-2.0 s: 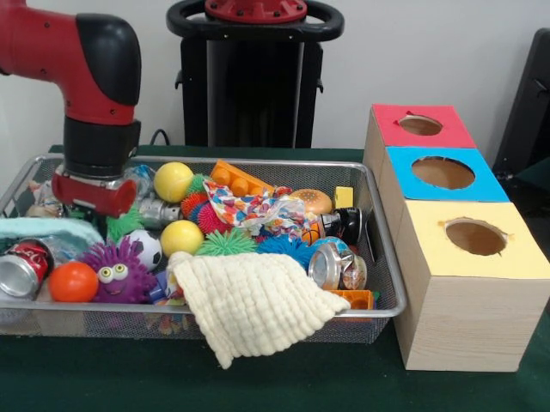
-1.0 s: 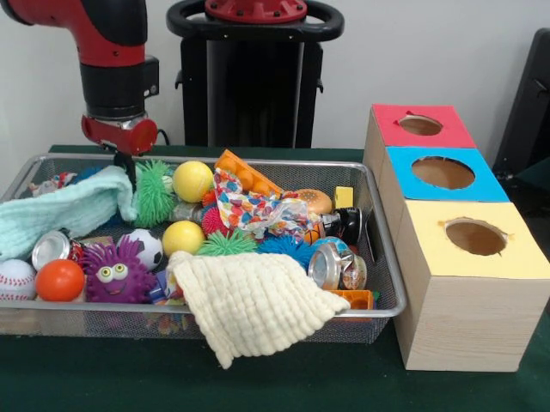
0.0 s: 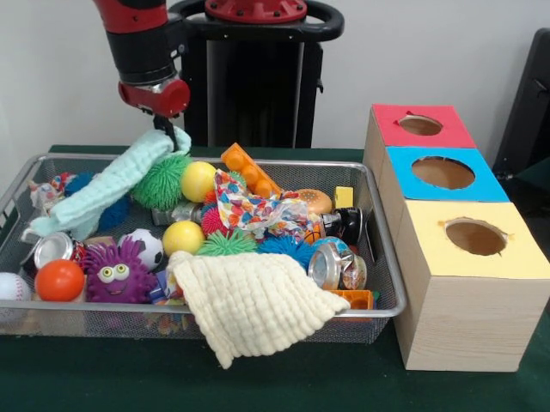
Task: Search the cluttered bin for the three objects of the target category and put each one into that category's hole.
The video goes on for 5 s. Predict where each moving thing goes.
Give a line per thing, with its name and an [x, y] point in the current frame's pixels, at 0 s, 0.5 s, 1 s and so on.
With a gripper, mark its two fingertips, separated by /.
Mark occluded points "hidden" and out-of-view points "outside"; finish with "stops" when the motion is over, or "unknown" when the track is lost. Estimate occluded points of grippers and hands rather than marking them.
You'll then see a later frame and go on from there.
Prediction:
mint green cloth: [109, 186] [155, 189] [197, 193] [202, 202] [192, 218] [177, 229] [174, 225] [182, 224] [187, 225] stops
orange toy block: [252, 173] [253, 173] [252, 176] [251, 178] [253, 183] [254, 184] [253, 182] [251, 179] stops
green spiky toy with eyes: [161, 182] [155, 191] [126, 201] [125, 204] [125, 204] stops
red soda can: [60, 253] [60, 253] [60, 253] [60, 253] [58, 252] [52, 254] [48, 254] stops
gripper: [173, 150]/[173, 150] [216, 165]/[216, 165] [259, 178]/[259, 178] [268, 187]/[268, 187] [249, 228]/[235, 231] [239, 240]/[210, 244] [230, 229]/[202, 231] [214, 171]/[184, 169] [201, 125]/[169, 123] [257, 144]/[226, 148] [333, 158]/[303, 161]

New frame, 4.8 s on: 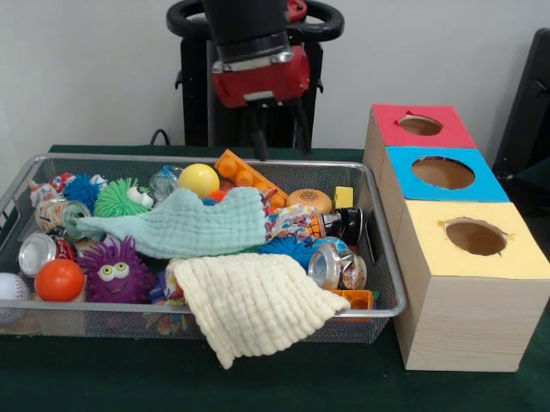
mint green cloth: [187, 225] [187, 225] [187, 225] [187, 225] [187, 225] [187, 225] [187, 225] [187, 227] [187, 230] [176, 235] [176, 235]
orange toy block: [250, 178] [250, 178] [250, 178] [250, 179] [250, 179] [250, 179] [250, 179] [241, 184] [225, 191] [184, 201] [183, 201]
yellow tennis ball: [198, 182] [198, 182] [198, 182] [198, 183] [198, 183] [198, 183] [198, 183] [187, 186] [169, 191] [150, 189] [149, 189]
green spiky toy with eyes: [122, 201] [122, 201] [122, 201] [122, 201] [122, 201] [122, 201] [122, 201] [119, 202] [115, 203] [82, 220] [82, 219]
red soda can: [47, 254] [47, 254] [47, 254] [47, 254] [47, 254] [47, 254] [47, 254] [45, 254] [42, 255] [15, 252] [15, 252]
gripper: [294, 153]/[262, 157] [347, 157]/[319, 160] [302, 166]/[275, 164] [248, 177]/[222, 171] [245, 167]/[220, 162] [254, 162]/[228, 158] [277, 164]/[251, 160] [288, 183]/[263, 179] [275, 194]/[251, 190] [236, 222]/[211, 217] [235, 222]/[210, 218]

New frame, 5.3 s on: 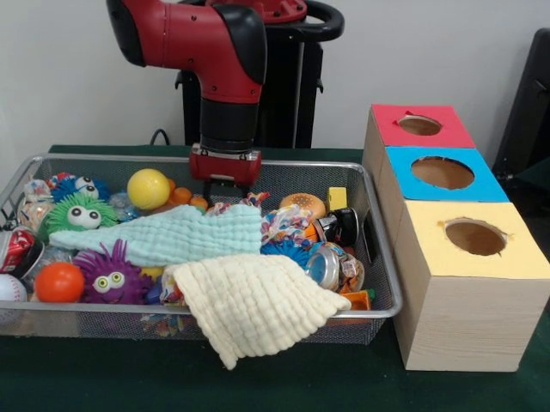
orange toy block: [182, 201] [180, 202] [178, 202] [174, 200] [163, 194] [149, 184] [144, 182] [139, 180] [137, 180] [135, 180] [145, 187]
yellow tennis ball: [148, 189] [147, 190] [145, 190] [138, 189] [123, 192] [106, 201] [101, 202] [98, 201] [96, 201] [94, 202] [105, 198]
green spiky toy with eyes: [82, 219] [81, 219] [80, 219] [76, 220] [74, 221] stops
gripper: [234, 222]/[209, 219] [233, 221]/[208, 221] [233, 221]/[207, 221] [228, 219]/[203, 219] [204, 207]/[178, 206] [189, 207]/[163, 205] [187, 207]/[160, 204] [180, 208]/[154, 205] [180, 209]/[153, 207] [178, 208]/[151, 206] [198, 202]/[173, 203]

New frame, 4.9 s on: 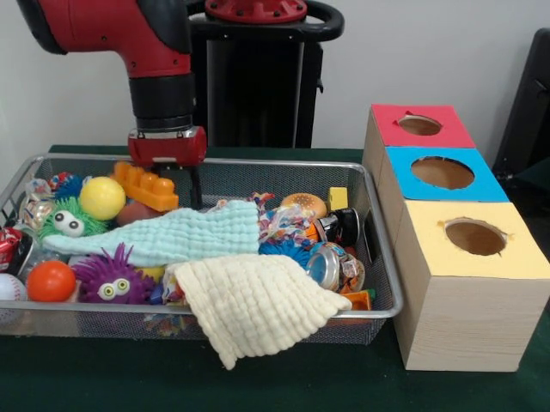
cream cloth: [255, 303] [255, 303] [255, 303] [255, 303] [255, 303] [255, 303] [255, 303] [220, 302] [180, 301] [193, 301] [196, 300]
gripper: [191, 209]/[165, 209] [225, 184]/[198, 184] [271, 138]/[240, 137] [314, 133]/[282, 132] [324, 181]/[291, 180] [301, 192]/[270, 189] [243, 237]/[212, 233] [196, 277]/[163, 273] [167, 287]/[138, 282] [166, 284]/[158, 282] [167, 280]/[167, 280]

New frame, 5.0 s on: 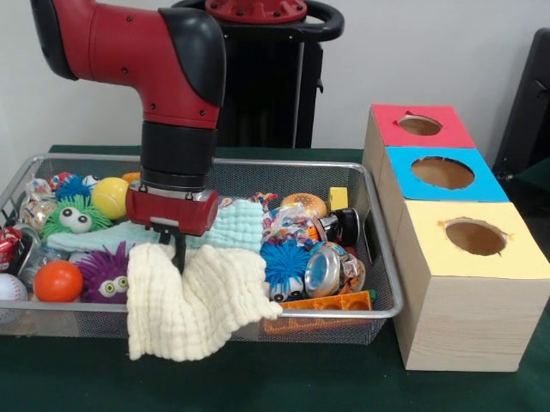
mint green cloth: [170, 233] [161, 228] [149, 218] [133, 216] stops
cream cloth: [196, 300] [191, 265] [188, 209] [155, 160] [156, 159] [156, 164] [160, 175] [163, 183] stops
gripper: [167, 280]/[167, 280] [165, 254]/[165, 254] [161, 156]/[161, 156] [136, 108]/[136, 108] [133, 106]/[133, 106] [142, 115]/[142, 115] [144, 126]/[120, 119] [142, 129]/[116, 121] [162, 122]/[135, 116] [199, 140]/[169, 139] [223, 173]/[193, 172]

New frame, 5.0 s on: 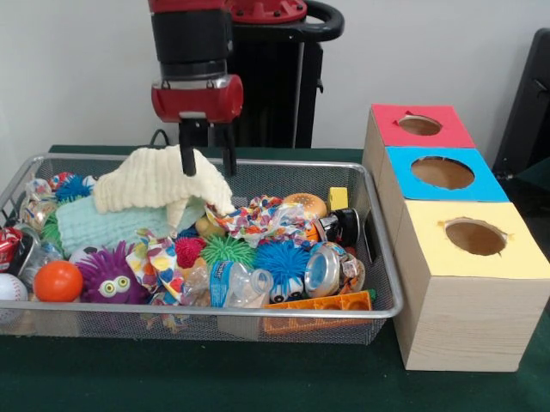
gripper: [223, 173]/[193, 172] [214, 202]/[187, 201] [207, 207]/[181, 205] [201, 197]/[173, 193] [188, 149]/[161, 141] [173, 153]/[146, 145] [132, 205]/[103, 201] [170, 208]/[139, 204] [214, 196]/[184, 191] [174, 196]/[146, 189] [165, 196]/[137, 190]

